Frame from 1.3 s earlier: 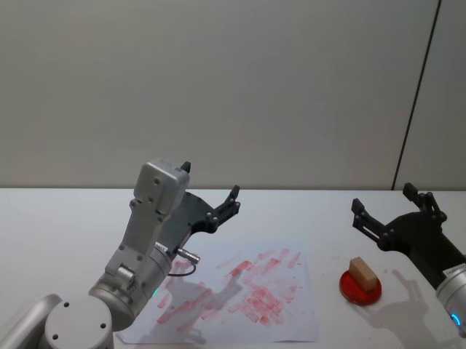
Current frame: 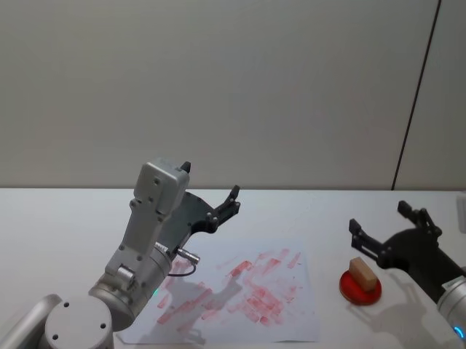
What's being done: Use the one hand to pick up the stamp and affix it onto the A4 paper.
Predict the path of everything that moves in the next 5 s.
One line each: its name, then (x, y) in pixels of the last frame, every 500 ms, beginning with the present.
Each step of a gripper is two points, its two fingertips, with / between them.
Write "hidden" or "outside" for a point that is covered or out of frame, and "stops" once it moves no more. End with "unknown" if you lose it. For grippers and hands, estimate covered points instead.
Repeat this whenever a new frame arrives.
wooden stamp: (363, 274) (363, 274) (363, 274) (363, 274) (363, 274) (363, 270) (354, 258) (316, 249) (292, 252) (284, 260) (282, 266)
robot's right gripper: (354, 226)/(399, 208) (353, 244)/(396, 225) (344, 257)/(386, 239) (342, 272)/(383, 253) (351, 275)/(379, 262) (360, 271)/(370, 267) (350, 257)/(359, 252) (311, 247)/(320, 242) (287, 252)/(295, 247) (278, 260)/(286, 255) (277, 266)/(285, 260)

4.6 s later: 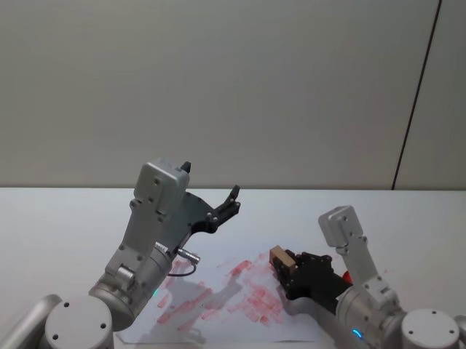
wooden stamp: (282, 262) (282, 267) (282, 269) (283, 270) (291, 230) (318, 228) (343, 244) (356, 257) (358, 266) (359, 272) (359, 272)
robot's right gripper: (277, 261)/(285, 256) (277, 267)/(285, 262) (278, 271)/(286, 266) (278, 269)/(286, 264) (287, 231)/(296, 226) (314, 229)/(323, 224) (339, 244)/(348, 240) (352, 258)/(360, 253) (355, 266)/(364, 262) (346, 269)/(370, 257) (336, 254)/(375, 234)

